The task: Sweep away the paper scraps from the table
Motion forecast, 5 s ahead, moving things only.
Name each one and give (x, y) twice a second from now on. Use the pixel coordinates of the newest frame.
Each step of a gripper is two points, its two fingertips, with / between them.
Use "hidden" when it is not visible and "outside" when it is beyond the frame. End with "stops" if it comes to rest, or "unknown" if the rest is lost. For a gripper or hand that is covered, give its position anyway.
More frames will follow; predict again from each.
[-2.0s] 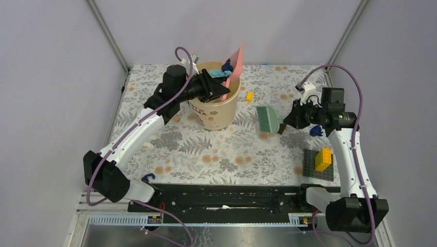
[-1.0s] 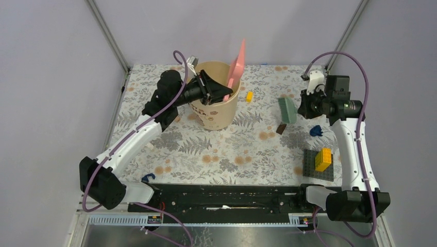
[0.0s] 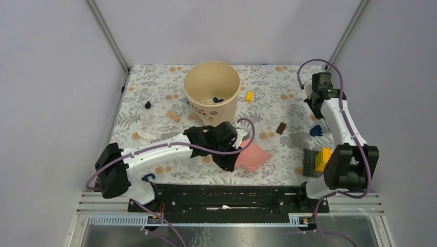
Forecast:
pink dustpan: (251, 156) (246, 167) (252, 169) (259, 168) (261, 165) (260, 161) (260, 160) (261, 159) (259, 159) (246, 151) (232, 143)
green hand brush: (324, 123) (308, 126) (299, 131) (288, 140) (278, 143) (279, 135) (279, 135) (279, 135) (278, 136) (277, 135) (275, 135)
dark blue paper scrap: (316, 131) (302, 137) (287, 144) (283, 145) hidden (255, 158) (256, 157) (257, 156) (256, 157) (239, 149) (221, 142)
robot's left gripper: (229, 166)/(233, 170) (222, 172)/(225, 176) (228, 173)/(231, 177) (233, 173)/(236, 177) (234, 169)/(238, 175) (229, 166)/(235, 175) (234, 168)/(239, 174) (237, 168)/(241, 173) (240, 168)/(242, 172) (233, 166)/(236, 169) (213, 160)/(217, 163)
robot's right gripper: (324, 116)/(325, 116) (309, 125)/(310, 125) (308, 129)/(309, 128) (293, 136)/(293, 136) (288, 137)/(288, 137) (290, 132)/(291, 132) (290, 132)/(290, 131) (290, 133)/(290, 133) (290, 134)/(290, 134) (292, 133)/(292, 133) (287, 132)/(288, 132)

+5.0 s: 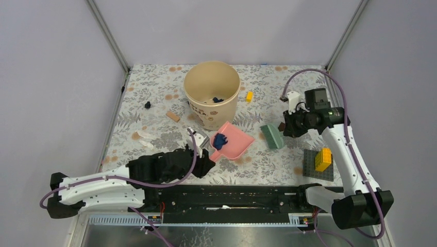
pink dustpan: (231, 142) (206, 141) (179, 139) (157, 120) (134, 112) (127, 109) (127, 106) (136, 102) (155, 105) (184, 121) (214, 145)
green hand brush: (274, 135) (241, 147) (204, 160) (172, 163) hidden hidden hidden (203, 143) (216, 143) (240, 140) (260, 132)
beige bucket: (212, 94) (212, 94) (212, 94) (212, 94) (212, 94) (212, 94) (213, 94) (221, 92) (227, 91) stops
dark blue paper scrap: (220, 141) (195, 141) (169, 139) hidden hidden hidden hidden hidden hidden hidden hidden
white paper scrap: (145, 140) (145, 140) (145, 140) hidden hidden hidden hidden hidden hidden hidden (247, 141)
robot's left gripper: (211, 160)/(215, 163) (188, 164)/(193, 166) (169, 158)/(175, 158) (154, 143)/(160, 141) (136, 134)/(142, 131) (137, 133)/(143, 130) (137, 132)/(143, 129) (143, 128)/(148, 125) (154, 125)/(160, 123) (175, 138)/(181, 138) (198, 158)/(203, 160)
robot's right gripper: (284, 133)/(285, 133) (257, 142)/(258, 142) (213, 151)/(214, 151) (181, 155)/(182, 155) (158, 143)/(159, 143) (147, 134)/(148, 134) (157, 139)/(158, 139) (202, 142)/(203, 142) (222, 144)/(223, 144) (253, 140)/(254, 139) (269, 132)/(270, 131)

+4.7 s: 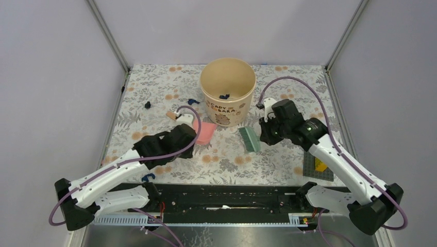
pink dustpan: (200, 133) (224, 153) (231, 161) (235, 158) (235, 154) (238, 149) (243, 148) (252, 143) (256, 122) (247, 89) (242, 74)
green hand brush: (251, 138) (265, 128) (262, 129) (246, 146) (255, 143) (269, 133) (289, 117) (293, 113) (286, 118) (262, 130) (252, 133)
dark blue paper scrap: hidden hidden hidden hidden hidden hidden hidden (244, 140) (244, 121) (235, 90) (231, 75)
white paper scrap: hidden (247, 141) (245, 143) (238, 154) (237, 153) (242, 148) (250, 146) (259, 142) (261, 122) (248, 87) (244, 69)
robot's left gripper: (187, 148)/(192, 149) (207, 167)/(212, 170) (214, 173)/(219, 176) (220, 171)/(225, 174) (217, 167)/(222, 170) (219, 165)/(223, 168) (223, 165)/(227, 168) (229, 162)/(234, 166) (234, 145)/(239, 149) (224, 111)/(230, 113) (225, 97)/(230, 98)
robot's right gripper: (261, 138)/(262, 138) (277, 128)/(278, 127) (267, 130)/(268, 130) (254, 147)/(255, 146) (264, 142)/(264, 142) (275, 134)/(275, 133) (295, 117)/(296, 117) (299, 112)/(300, 112) (295, 115)/(296, 114) (274, 128)/(275, 128) (267, 133)/(267, 133)

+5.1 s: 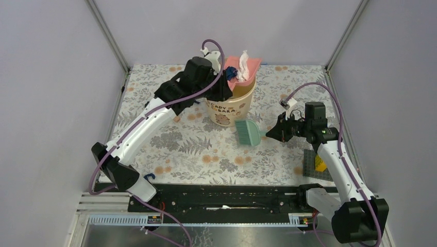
pink dustpan: (241, 72) (240, 68) (233, 66) (225, 58) (223, 58) (198, 56) (166, 93) (156, 108) (136, 104) (105, 109) (95, 113)
green hand brush: (250, 133) (250, 133) (250, 133) (250, 133) (250, 133) (250, 133) (240, 148) (243, 132) hidden hidden (183, 104)
dark blue paper scrap: (231, 72) (228, 72) (223, 79) (220, 96) stops
white paper scrap: (243, 66) (234, 63) hidden hidden hidden hidden hidden hidden hidden hidden hidden
robot's left gripper: (226, 93)/(231, 93) (227, 89)/(231, 87) (228, 88)/(228, 85) (223, 84)/(219, 81) (220, 85)/(218, 82) (194, 84)/(197, 82) (166, 119)/(171, 118) (156, 131)/(162, 130) (145, 130)/(150, 128) (125, 134)/(129, 130) (119, 136)/(123, 132)
robot's right gripper: (267, 134)/(267, 133) (267, 134)/(267, 134) (267, 134)/(267, 133) (267, 134)/(267, 133) (267, 134)/(267, 133) (267, 134)/(267, 133) (255, 146)/(255, 145) (257, 130)/(257, 129) (209, 135)/(209, 134) (183, 112)/(183, 111) (181, 107)/(181, 106)

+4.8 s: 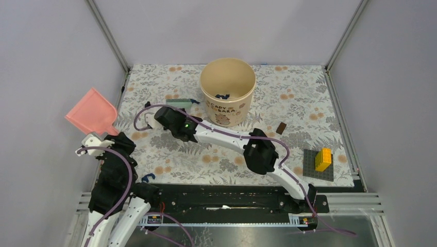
pink dustpan: (93, 113) (97, 112) (100, 110) (98, 112) (94, 115) (95, 114) (99, 111) (100, 110) (101, 110) (109, 108) (129, 101)
green hand brush: (179, 106) (189, 102) hidden (181, 130) (158, 116) (151, 104) (154, 111) hidden hidden hidden hidden
black paper scrap: (147, 105) (147, 105) (147, 105) (147, 105) (147, 105) hidden (147, 105) (154, 127) (159, 143) hidden hidden
tan wooden block: hidden hidden (173, 117) (173, 117) (173, 117) (173, 117) (173, 117) (179, 120) (182, 122) stops
robot's left gripper: (117, 136)/(121, 132) (120, 135)/(124, 131) (122, 135)/(126, 131) (121, 135)/(125, 131) (118, 137)/(121, 133) (119, 137)/(123, 132) (122, 135)/(126, 131) (123, 134)/(127, 130) (123, 134)/(127, 130) (125, 132)/(130, 129) (142, 125)/(147, 122)
robot's right gripper: (180, 110)/(180, 109) (189, 104)/(189, 103) (194, 134)/(194, 133) (186, 136)/(185, 135) (164, 124)/(164, 123) (158, 111)/(158, 111) (162, 118)/(161, 117) (172, 135)/(172, 134) (187, 152)/(186, 151) (206, 149)/(205, 148) (228, 136)/(228, 135)

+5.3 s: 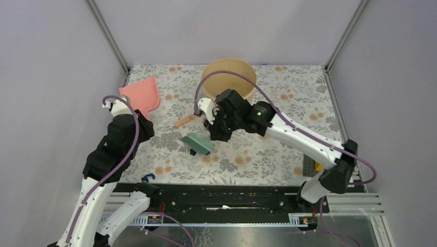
pink dustpan: (141, 97) (147, 106) (161, 112) (184, 126) (209, 149) (223, 165) (231, 163) (238, 161) (239, 156) (241, 150) (242, 147)
green hand brush: (199, 143) (194, 142) (217, 142) (246, 141) (253, 137) hidden (263, 137) (246, 145) (247, 133) (261, 124) (276, 129)
dark blue paper scrap: hidden (208, 149) hidden hidden hidden (253, 143) (250, 148) (244, 160) (240, 162) (241, 159) (242, 156)
black paper scrap: (193, 151) hidden hidden hidden (244, 145) (244, 145) (244, 145) hidden hidden hidden (233, 149)
robot's left gripper: (146, 125)/(151, 123) (147, 133)/(153, 132) (158, 134)/(163, 133) (175, 146)/(180, 146) (194, 165)/(198, 168) (201, 172)/(205, 175) (209, 170)/(213, 174) (216, 167)/(220, 171) (217, 166)/(221, 170) (218, 165)/(222, 168) (218, 163)/(222, 166)
robot's right gripper: (212, 138)/(212, 137) (199, 135)/(199, 134) (225, 142)/(226, 142) (259, 143)/(260, 143) (275, 135)/(276, 134) (279, 130)/(279, 130) (263, 136)/(263, 135) (251, 144)/(251, 143) (255, 132)/(255, 131) (277, 124)/(278, 123) (285, 130)/(286, 129)

